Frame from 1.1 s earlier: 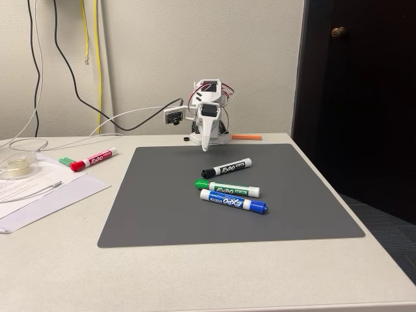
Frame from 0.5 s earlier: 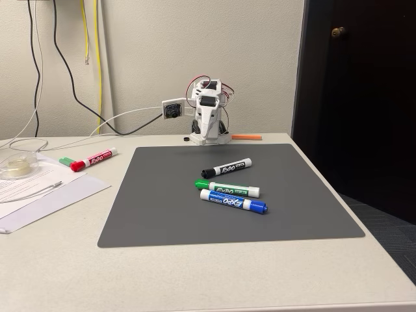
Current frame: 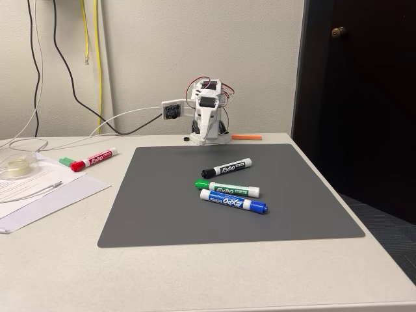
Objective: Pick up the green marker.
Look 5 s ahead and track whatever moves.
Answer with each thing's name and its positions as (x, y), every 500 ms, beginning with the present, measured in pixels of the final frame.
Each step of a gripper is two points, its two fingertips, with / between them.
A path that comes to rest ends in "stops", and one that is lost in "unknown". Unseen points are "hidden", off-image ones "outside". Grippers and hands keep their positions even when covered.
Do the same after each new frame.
white robot gripper: (203, 139)/(203, 141) (204, 137)/(204, 139) (200, 136)/(200, 136) (200, 147)/(201, 146) (203, 160)/(204, 157) (209, 171)/(209, 167) (219, 178)/(218, 172) (225, 185)/(224, 179) (226, 191)/(225, 186) stops

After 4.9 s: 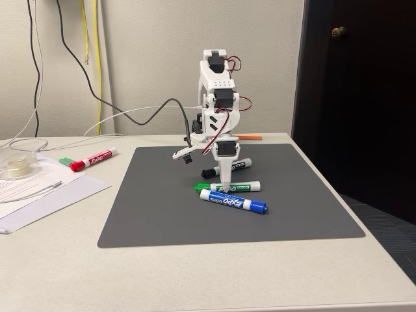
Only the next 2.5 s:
green Expo marker: (228, 187) (228, 182) (225, 148) (213, 93) (208, 74) (205, 66)
white robot gripper: (226, 192)/(226, 187) (226, 189)/(226, 183) (224, 153)/(223, 149) (211, 93)/(211, 97) (205, 71)/(205, 79) (203, 62)/(202, 72)

